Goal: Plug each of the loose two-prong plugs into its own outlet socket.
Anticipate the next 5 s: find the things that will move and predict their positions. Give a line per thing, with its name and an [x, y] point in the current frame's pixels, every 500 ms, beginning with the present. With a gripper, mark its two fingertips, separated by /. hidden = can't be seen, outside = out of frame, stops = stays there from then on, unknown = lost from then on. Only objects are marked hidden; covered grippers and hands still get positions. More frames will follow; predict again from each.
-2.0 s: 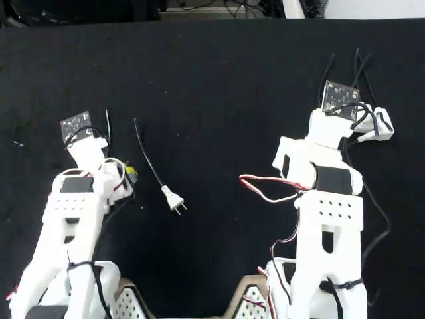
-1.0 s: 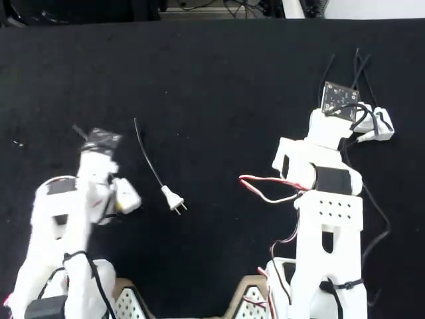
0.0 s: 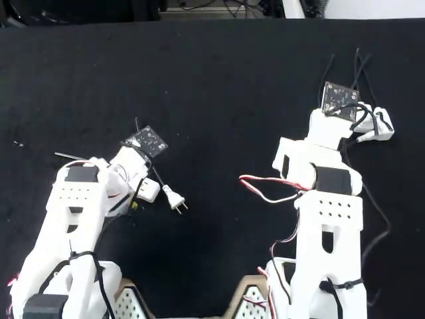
white outlet socket with black cord: [144, 188] [146, 165] [147, 158] [147, 153] [148, 148] [147, 145] [146, 144] [145, 144] [145, 144] [145, 144] [146, 140]
white two-prong plug with black cord: [169, 192] [174, 188] [174, 188] [174, 188] [174, 188] [174, 188] [174, 188] [174, 188] [174, 188] [174, 188] [198, 156]
left gripper: [127, 201]/[133, 205] [135, 173]/[141, 177] [134, 138]/[141, 138] [136, 140]/[143, 141] [138, 143]/[144, 144] [128, 147]/[134, 148] [98, 154]/[104, 152] [87, 155]/[93, 153] stops
right gripper: [292, 144]/[300, 146] [292, 144]/[300, 146] [291, 146]/[299, 148] [289, 147]/[299, 149] [288, 148]/[298, 150] [260, 160]/[273, 159] [193, 189]/[208, 180] [164, 203]/[183, 189] [165, 199]/[184, 188] [170, 194]/[181, 188] [195, 163]/[205, 159]

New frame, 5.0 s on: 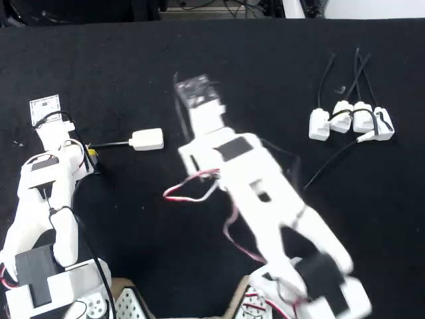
white two-prong plug with black cord: [198, 156] [201, 177] [202, 179] [194, 183] [186, 186] [181, 189] hidden hidden [179, 197] [179, 190] [186, 148]
left gripper: [87, 155]/[93, 152] [88, 155]/[94, 152] [88, 155]/[94, 152] [88, 155]/[94, 152] [88, 155]/[94, 152] [84, 156]/[90, 153] [76, 159]/[82, 156] [67, 163]/[73, 159] [66, 163]/[72, 159] [66, 163]/[72, 159] [97, 147]/[105, 145]
right gripper: [195, 163]/[205, 159] [197, 185]/[207, 181] [207, 186]/[221, 175] [198, 194]/[206, 180] [190, 202]/[192, 185] [184, 207]/[182, 188] [182, 205]/[181, 188] [180, 203]/[180, 187] [177, 202]/[179, 190] [175, 195]/[179, 184] [181, 151]/[188, 142]

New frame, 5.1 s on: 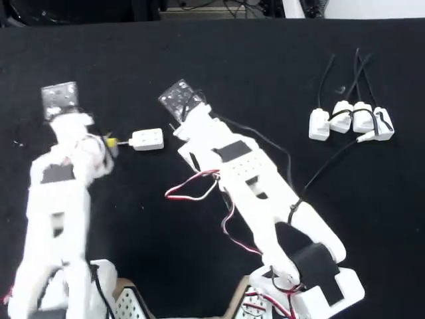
left gripper: [104, 143]/[113, 141] [112, 139]/[142, 140] [112, 140]/[141, 144] [114, 138]/[140, 146] [112, 142]/[138, 150] [112, 144]/[137, 150] [112, 144]/[138, 150] [100, 141]/[128, 144] [94, 154]/[120, 154] [95, 133]/[117, 131] [124, 122]/[134, 120]
right gripper: [183, 141]/[190, 132] [167, 165]/[174, 157] [160, 173]/[167, 165] [158, 176]/[166, 167] [158, 175]/[165, 166] [154, 172]/[161, 163] [151, 169]/[158, 161] [162, 162]/[170, 153] [160, 150]/[167, 141] [172, 153]/[180, 145] [204, 173]/[212, 164]

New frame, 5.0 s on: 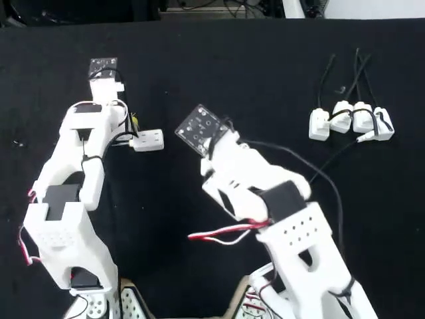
white outlet socket with black cord: [147, 141] [153, 163] [153, 164] [155, 167] [165, 173] stops
left gripper: [124, 122]/[134, 120] [144, 138]/[152, 137] [130, 136]/[138, 135] [129, 147]/[136, 146] [134, 153]/[141, 152] [117, 177]/[123, 175] [108, 191]/[114, 189] [108, 195]/[114, 193] [108, 199]/[114, 197] stops
right gripper: [204, 173]/[212, 164] [204, 173]/[212, 164] [205, 177]/[213, 168] [205, 177]/[213, 168] [206, 182]/[214, 173] [192, 185]/[199, 175] [182, 180]/[188, 171] [176, 171]/[183, 162] [172, 163]/[178, 155] [170, 162]/[177, 155] [168, 162]/[176, 155]

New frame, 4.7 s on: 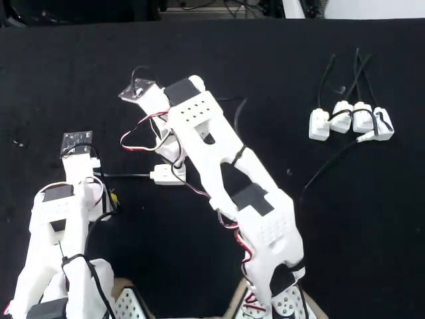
white outlet socket with black cord: [168, 174] [168, 174] [168, 174] [168, 174] [168, 174] [167, 174] [165, 174] [169, 176] [196, 156] [237, 140] [277, 134]
right gripper: [170, 162]/[177, 154] [168, 161]/[176, 155] [167, 163]/[175, 156] [165, 168]/[172, 160] [165, 174]/[172, 166] [164, 178]/[171, 169] [165, 179]/[167, 168] [169, 180]/[170, 170] [194, 160]/[199, 152] [233, 142]/[242, 137] [272, 135]/[283, 134]

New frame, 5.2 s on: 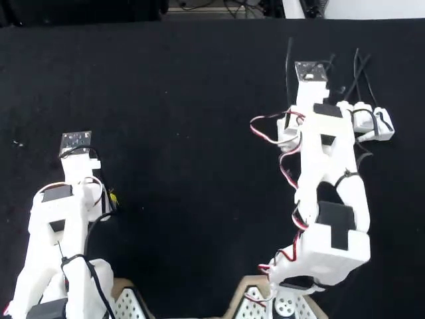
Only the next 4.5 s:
white outlet socket with black cord: [293, 132] [294, 141] hidden [294, 142] stops
left gripper: [108, 199]/[114, 197] [108, 199]/[114, 197] [108, 199]/[114, 197] [104, 199]/[111, 197] [116, 207]/[122, 207] [121, 215]/[128, 215] [126, 219]/[132, 220] [124, 219]/[131, 219] [122, 217]/[129, 215] [122, 217]/[129, 215]
right gripper: [288, 133]/[299, 132] [284, 131]/[301, 130] [289, 97]/[307, 96] [292, 139]/[305, 138] [259, 183]/[268, 181] [244, 211]/[251, 209] [252, 214]/[259, 213] [260, 211]/[267, 211] stops

